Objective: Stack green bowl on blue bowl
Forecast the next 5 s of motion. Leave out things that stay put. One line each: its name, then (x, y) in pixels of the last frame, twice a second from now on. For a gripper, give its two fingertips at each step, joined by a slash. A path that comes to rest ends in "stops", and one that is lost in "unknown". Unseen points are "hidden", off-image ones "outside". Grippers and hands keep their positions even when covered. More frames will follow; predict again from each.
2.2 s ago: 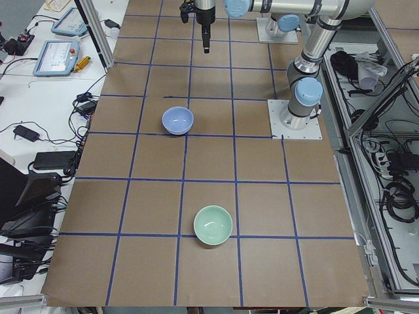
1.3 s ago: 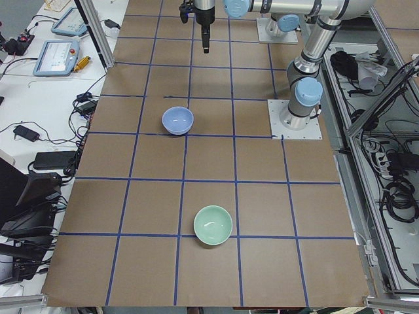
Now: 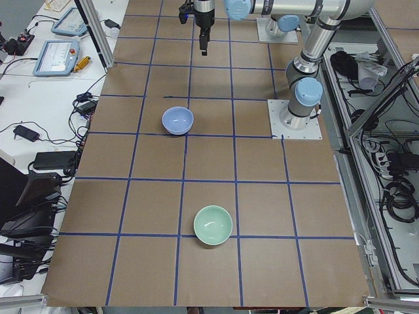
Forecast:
black robot gripper: (204, 56)/(206, 48) (198, 77)/(204, 66) (204, 110)/(213, 97) (211, 145)/(224, 131) (215, 180)/(233, 167) (212, 196)/(233, 185) (210, 212)/(232, 203) (209, 220)/(232, 212) (208, 223)/(231, 215) (208, 226)/(231, 218) (209, 227)/(230, 220)

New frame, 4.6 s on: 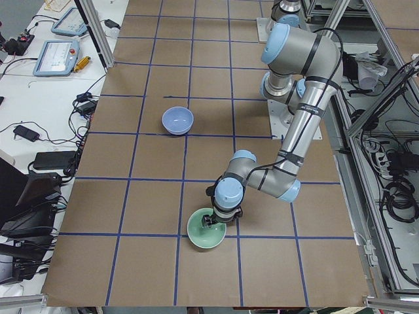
green bowl: (206, 228) (206, 228) (207, 227) (207, 228) (207, 229) (206, 229) (201, 222) (197, 215) (181, 185) (162, 144) (157, 119)
black robot gripper: (208, 226)/(231, 219) (209, 227)/(229, 220) (211, 227)/(227, 221) (213, 227)/(226, 223) (216, 227)/(224, 224) (218, 226)/(222, 224) (215, 220)/(219, 219) (212, 214)/(216, 213) (198, 183)/(201, 182) (179, 142)/(183, 141) (173, 115)/(176, 115)

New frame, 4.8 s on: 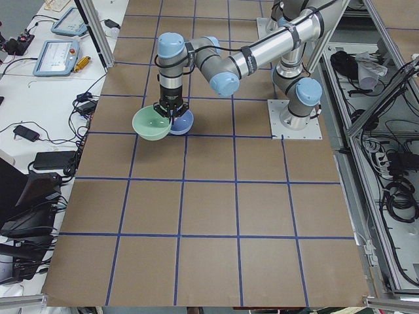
green bowl: (152, 123) (162, 114) (170, 110) (173, 113) (175, 116) stops
black robot gripper: (170, 120)/(173, 120) (177, 110)/(180, 109) (183, 104)/(185, 102) (185, 107)/(188, 105) (185, 107)/(190, 104) (180, 103)/(193, 96) (182, 85)/(193, 75) (188, 63)/(194, 53) (198, 50)/(199, 41) stops

